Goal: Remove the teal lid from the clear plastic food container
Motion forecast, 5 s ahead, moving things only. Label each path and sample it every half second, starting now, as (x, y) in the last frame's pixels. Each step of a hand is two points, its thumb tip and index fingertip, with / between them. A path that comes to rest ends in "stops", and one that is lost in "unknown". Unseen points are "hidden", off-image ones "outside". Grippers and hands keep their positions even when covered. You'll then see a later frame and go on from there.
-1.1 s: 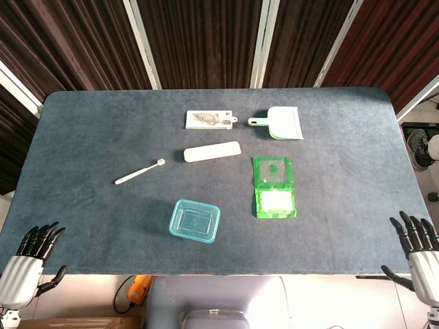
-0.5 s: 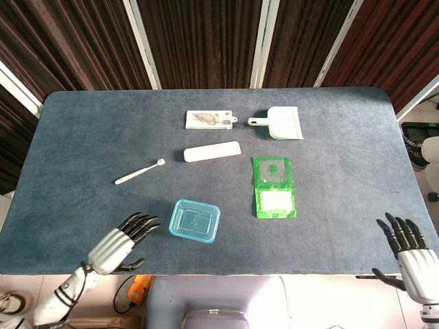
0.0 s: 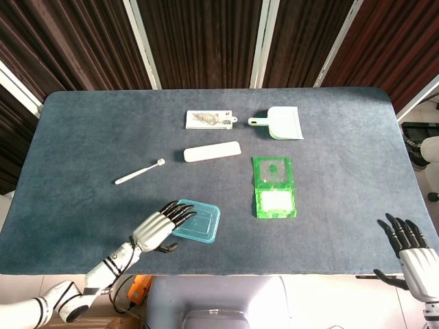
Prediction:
teal plastic lid: (195, 221) (195, 221) (196, 220) (202, 222) (211, 228) (212, 229) (210, 228) (209, 228) (208, 228) stops
clear plastic food container: (195, 221) (195, 221) (196, 221) (202, 223) (211, 229) (212, 229) (210, 229) (209, 229) (208, 229) stops
left robot hand: (177, 245)/(196, 213) (180, 239)/(198, 207) (182, 238)/(201, 205) (188, 241)/(207, 206) (195, 247)/(215, 212) (197, 248)/(216, 213) (196, 247)/(214, 212) (195, 247)/(212, 212) (195, 247)/(211, 212) stops
right robot hand: (375, 271)/(378, 220) (375, 271)/(379, 221) (374, 272)/(376, 222) (357, 265)/(352, 217) (306, 253)/(292, 216) (254, 252)/(240, 231) (231, 254)/(222, 241) (228, 252)/(219, 239) (225, 252)/(216, 240) stops

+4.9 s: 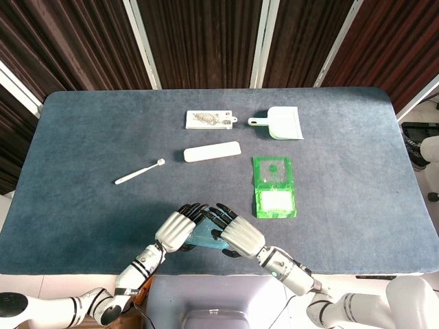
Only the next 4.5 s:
teal plastic lid: (206, 227) (204, 225) (204, 224) (206, 228) (203, 227) (206, 225) (216, 222) (261, 196) (276, 212) (284, 221)
clear plastic food container: (206, 228) (204, 227) (204, 227) (205, 233) (202, 232) (207, 234) (216, 236) stops
left robot hand: (193, 246)/(209, 211) (193, 245)/(207, 211) (191, 246)/(207, 211) (191, 251)/(209, 216) (188, 250)/(206, 214) (193, 252)/(211, 215) (193, 243)/(211, 210) (161, 233)/(176, 199) (122, 239)/(131, 203) (82, 252)/(83, 213)
right robot hand: (223, 251)/(214, 238) (222, 247)/(213, 234) (219, 241)/(211, 225) (227, 237)/(213, 222) (223, 239)/(211, 228) (225, 235)/(217, 225) (230, 229)/(222, 220) (275, 206)/(270, 199) (290, 225)/(274, 209) (319, 250)/(297, 217)

